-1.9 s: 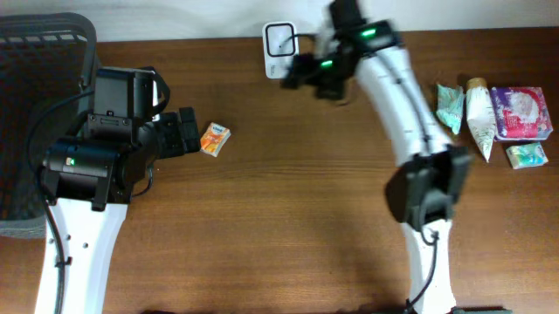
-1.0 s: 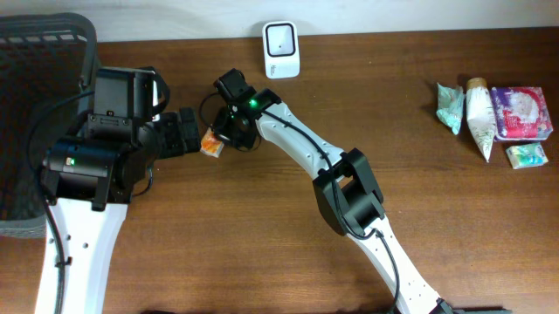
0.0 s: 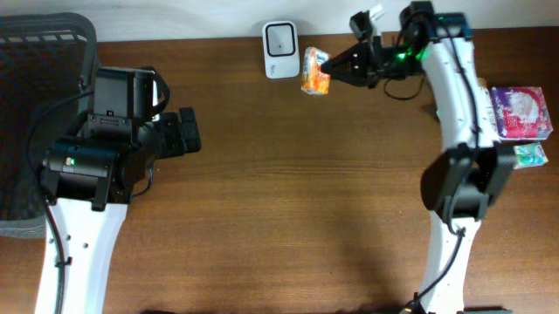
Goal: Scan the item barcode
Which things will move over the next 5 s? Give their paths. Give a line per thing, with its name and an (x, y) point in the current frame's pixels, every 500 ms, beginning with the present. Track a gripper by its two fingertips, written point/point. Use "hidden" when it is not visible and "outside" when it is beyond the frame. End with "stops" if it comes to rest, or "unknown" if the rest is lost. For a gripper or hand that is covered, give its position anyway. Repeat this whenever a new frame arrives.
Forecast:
small orange tissue pack: (315, 71) (315, 92) (314, 80) (317, 78) (315, 78) (324, 91) (331, 103) (316, 101) (310, 100) stops
robot's right gripper: (324, 71)/(324, 71) (323, 87)/(323, 87) (314, 58)/(314, 58) (326, 44)/(342, 38) (314, 71)/(328, 66) (325, 97)/(325, 97) (335, 90)/(336, 90) (278, 22)/(278, 21) (306, 96)/(323, 92) (300, 92)/(309, 105) (308, 102)/(315, 116)

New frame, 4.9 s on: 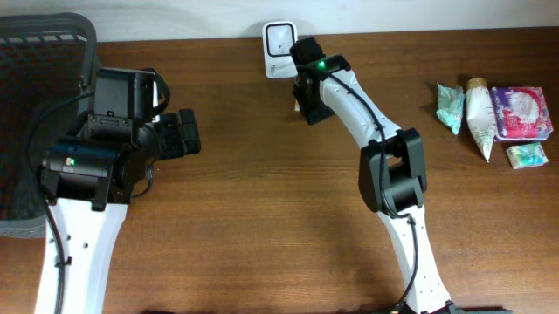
small orange tissue pack: (310, 100) (309, 106) (302, 84) (328, 78) (329, 77) hidden hidden hidden hidden (500, 165) (500, 165)
robot's right gripper: (307, 103)/(315, 117) (315, 109)/(315, 109) (308, 76)/(308, 76) (314, 28)/(322, 23) (331, 61)/(345, 55) (330, 71)/(330, 71) (310, 22)/(310, 22) (289, 15)/(289, 15) (489, 53)/(489, 53) (521, 136)/(536, 145) (536, 124)/(556, 138)

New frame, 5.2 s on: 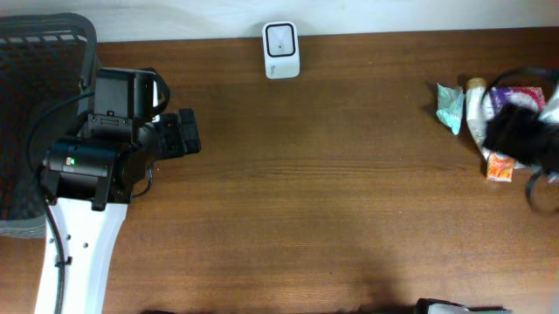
robot's right gripper: (485, 127)/(530, 145) (404, 197)/(455, 206) (402, 219)/(450, 225) (386, 196)/(432, 184) (379, 193)/(423, 178) (377, 194)/(423, 179) (387, 193)/(432, 186) (388, 192)/(434, 186) (391, 192)/(436, 186) stops

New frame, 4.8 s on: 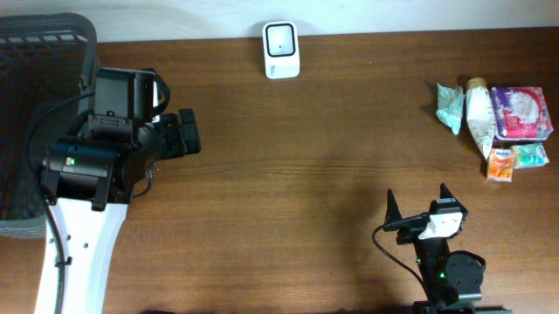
robot's left gripper: (137, 133)/(190, 124) (137, 133)/(190, 124) (137, 133)/(190, 124) (137, 133)/(190, 124) (146, 158)/(197, 151) (165, 195)/(212, 201) (160, 191)/(207, 197) (146, 194)/(193, 194) (147, 198)/(194, 198) (138, 200)/(185, 196) (137, 200)/(184, 196)

